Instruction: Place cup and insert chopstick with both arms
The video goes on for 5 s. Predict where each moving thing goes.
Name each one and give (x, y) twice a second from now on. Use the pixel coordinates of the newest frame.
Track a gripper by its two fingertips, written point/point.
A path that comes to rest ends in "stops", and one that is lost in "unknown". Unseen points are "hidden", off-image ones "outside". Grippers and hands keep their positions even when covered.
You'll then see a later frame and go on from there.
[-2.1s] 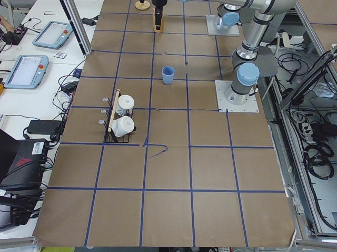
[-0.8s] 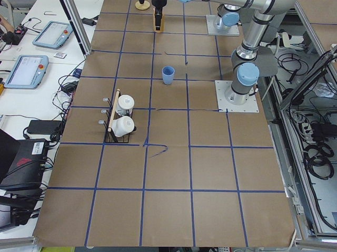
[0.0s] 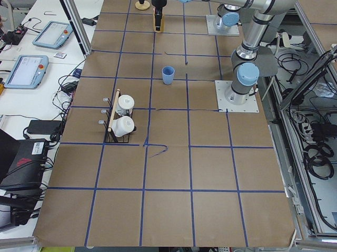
robot's left gripper: (158, 31)/(159, 20) (158, 31)/(159, 20) (158, 32)/(159, 21) (159, 32)/(159, 21) (159, 33)/(160, 22) (162, 36)/(162, 25) (165, 41)/(166, 30) (167, 50)/(168, 39) (166, 64)/(168, 54) (169, 72)/(171, 62) (170, 73)/(172, 64)
robot's right gripper: outside outside outside outside outside outside (155, 1)/outside (155, 11)/(154, 3) (157, 14)/(156, 8) (157, 14)/(156, 10) (156, 13)/(155, 11)

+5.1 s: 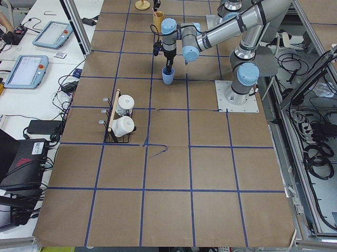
light blue cup: (168, 75) (167, 73) (165, 71) (161, 60) (158, 49) (156, 45) stops
yellow wooden cylinder holder: (158, 22) (158, 22) (159, 22) (162, 24) stops
robot's left gripper: (170, 73)/(172, 64) (171, 70)/(171, 69) (166, 64)/(166, 63) (159, 41)/(158, 41) (156, 37)/(155, 37) (156, 41)/(156, 40) (157, 44)/(155, 40) (157, 45)/(153, 36) (148, 39)/(145, 28) (146, 36)/(146, 25) (150, 41)/(153, 30)
robot's right gripper: (155, 13)/(155, 11) (154, 13)/(154, 11) (154, 13)/(153, 11) (154, 14)/(153, 12) (153, 13)/(152, 12) (152, 12)/(152, 11) (151, 9)/(150, 8) (149, 6)/(148, 5) outside outside outside

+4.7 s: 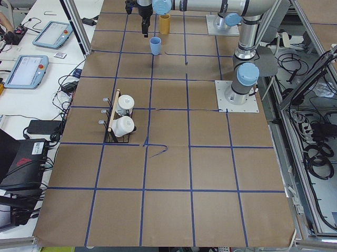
pink chopstick: hidden (141, 14) (142, 19) (145, 24) (148, 27) (151, 29) (150, 34) (150, 39) stops
robot's left gripper: (147, 38)/(148, 27) (152, 40)/(155, 30) (156, 35)/(157, 24) (161, 34)/(161, 23) stops
robot's right gripper: outside outside (136, 6)/(135, 5) (139, 12)/(139, 11) (142, 15)/(141, 14) (144, 17)/(144, 17) (146, 19)/(144, 18) (149, 16)/(145, 11) (157, 4)/outside outside outside

